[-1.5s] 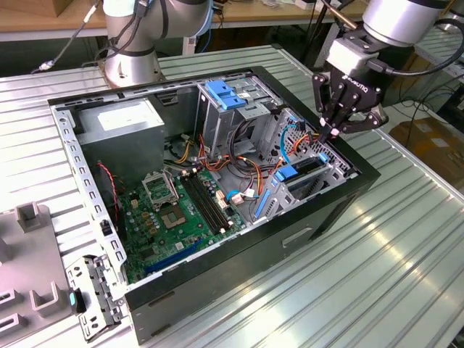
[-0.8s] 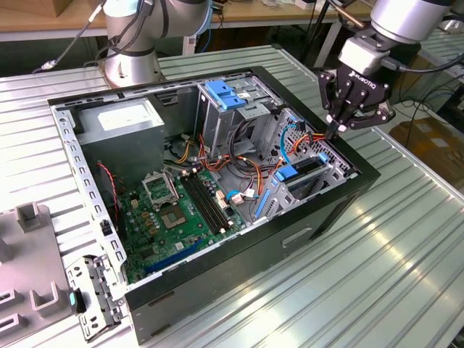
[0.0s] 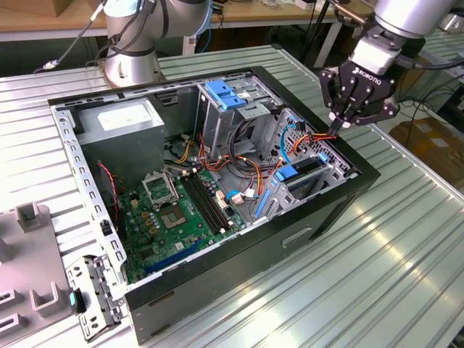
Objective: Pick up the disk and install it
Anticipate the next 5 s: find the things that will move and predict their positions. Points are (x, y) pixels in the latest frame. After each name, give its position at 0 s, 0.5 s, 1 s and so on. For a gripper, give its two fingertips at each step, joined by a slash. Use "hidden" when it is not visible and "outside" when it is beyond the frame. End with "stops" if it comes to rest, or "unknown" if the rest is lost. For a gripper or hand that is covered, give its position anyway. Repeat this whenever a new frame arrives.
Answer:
gripper: (334, 130)/(334, 131) (340, 125)/(340, 126) (338, 124)/(342, 127) (333, 125)/(345, 130) (330, 127)/(346, 132) (329, 129)/(344, 133) (328, 130)/(344, 133) (335, 130)/(339, 131) (335, 129)/(339, 130) (332, 131)/(335, 132) (331, 131)/(335, 132)

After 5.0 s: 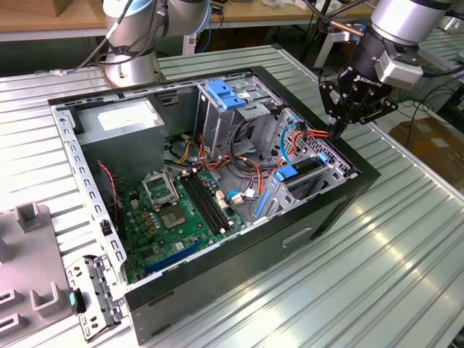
gripper: (331, 131)/(335, 132) (331, 132)/(334, 133) (328, 133)/(331, 134) (328, 133)/(331, 134) (327, 133)/(330, 135) (327, 134)/(330, 135) (326, 134)/(330, 135) (325, 134)/(328, 136) (324, 135)/(327, 137) (323, 136)/(327, 138) (319, 138)/(322, 140)

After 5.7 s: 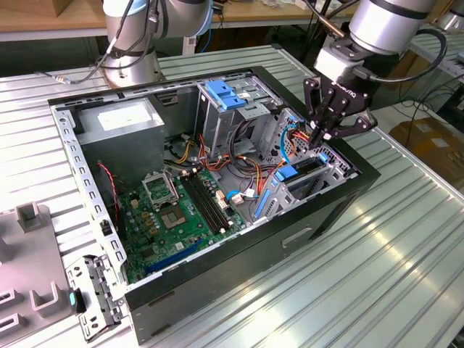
gripper: (316, 140)/(319, 142) (315, 142)/(318, 144) (316, 144)/(319, 147) (316, 148)/(319, 150) (314, 149)/(317, 152) stops

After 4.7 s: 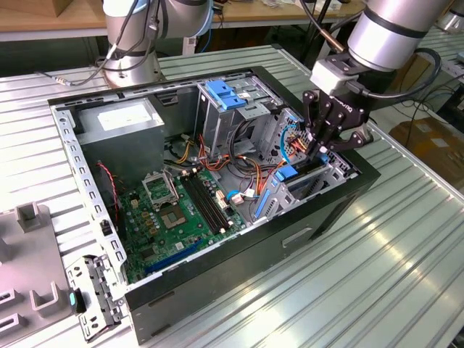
gripper: (313, 152)/(315, 155) (313, 152)/(315, 155) (312, 153)/(314, 156) (311, 155)/(313, 157) (312, 150)/(316, 154) (315, 150)/(315, 151) (315, 150)/(316, 150) (312, 151)/(313, 151) (314, 147)/(314, 147) (314, 143)/(315, 143) (315, 140)/(315, 140)

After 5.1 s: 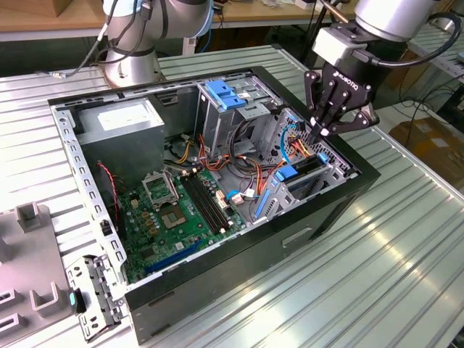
gripper: (315, 139)/(315, 139) (316, 133)/(316, 134) (314, 129)/(314, 129) (307, 122)/(307, 123) (305, 121)/(305, 121) (305, 121)/(307, 122) (302, 118)/(306, 121) (302, 119)/(306, 122) (300, 121)/(307, 125) (300, 124)/(304, 127) (301, 128)/(305, 129)

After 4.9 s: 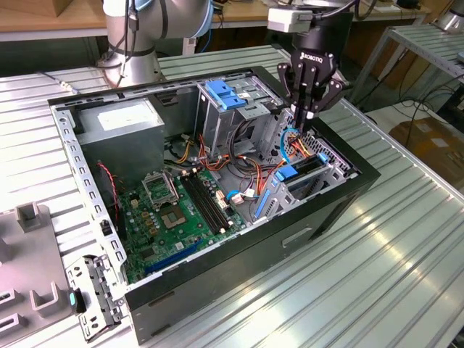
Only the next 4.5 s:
blue SATA data cable: (287, 141) (287, 141) (286, 142) (285, 143) (284, 144) (286, 147) (288, 149) stops
gripper: (301, 128)/(305, 129) (301, 129)/(306, 132) (302, 132)/(305, 133) (299, 133)/(302, 135) (297, 137)/(300, 138) (300, 142)/(303, 144) (304, 150)/(307, 152) (306, 153)/(308, 155) stops

